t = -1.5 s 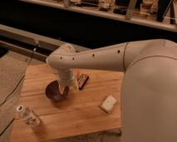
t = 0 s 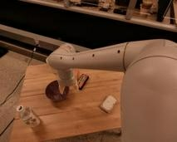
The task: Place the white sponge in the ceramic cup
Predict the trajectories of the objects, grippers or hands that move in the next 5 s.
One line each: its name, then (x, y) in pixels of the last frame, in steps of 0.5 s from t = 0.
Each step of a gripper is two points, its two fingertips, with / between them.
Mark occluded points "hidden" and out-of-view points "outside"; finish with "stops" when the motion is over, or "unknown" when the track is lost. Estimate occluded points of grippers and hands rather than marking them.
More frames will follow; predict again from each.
robot's right gripper: (62, 93)/(79, 91) (62, 93)/(79, 91) (66, 89)/(83, 88) (81, 84)/(98, 85) (90, 89)/(106, 93) (97, 92)/(113, 98) (99, 97)/(115, 103) (100, 98)/(116, 101) (103, 97)/(119, 102) (103, 99)/(119, 105) (104, 101)/(117, 107)

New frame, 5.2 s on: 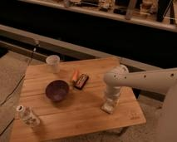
white sponge: (109, 105) (108, 103) (98, 89) (83, 73) (67, 62) hidden hidden (64, 53) (69, 52) (67, 52) (65, 52)
robot's right gripper: (106, 102)/(114, 106) (108, 101)/(110, 102) (97, 83)/(99, 83) (76, 67)/(78, 66) (67, 60)/(68, 60) (61, 52)/(62, 51) (58, 52)/(59, 51) (59, 53)/(61, 53) (71, 52)/(72, 52) (64, 52)/(65, 52) (64, 52)/(65, 52)

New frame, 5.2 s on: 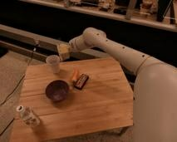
white sponge: (64, 52) (64, 52) (64, 52) (64, 52) (64, 52) (64, 52) (63, 52) (62, 52) (60, 52) (59, 51) (57, 49)
robot's right gripper: (64, 52)/(65, 52) (64, 52)/(65, 52) (64, 52)/(65, 52) (64, 52)/(65, 52) (64, 52)/(65, 52) (64, 52)/(65, 52) (64, 52)/(65, 52) (62, 52)/(63, 51) (60, 52)/(60, 52) (58, 52)/(59, 51) (56, 48)/(57, 48)

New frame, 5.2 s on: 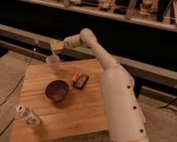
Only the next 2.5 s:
white sponge: (56, 48) (53, 45) (51, 47) (50, 52) (50, 56) (51, 58)
robot's right gripper: (55, 47)/(56, 47) (53, 44)/(54, 44) (51, 48)/(52, 47) (49, 52)/(49, 52) (51, 57)/(52, 57) (51, 57)/(51, 56)

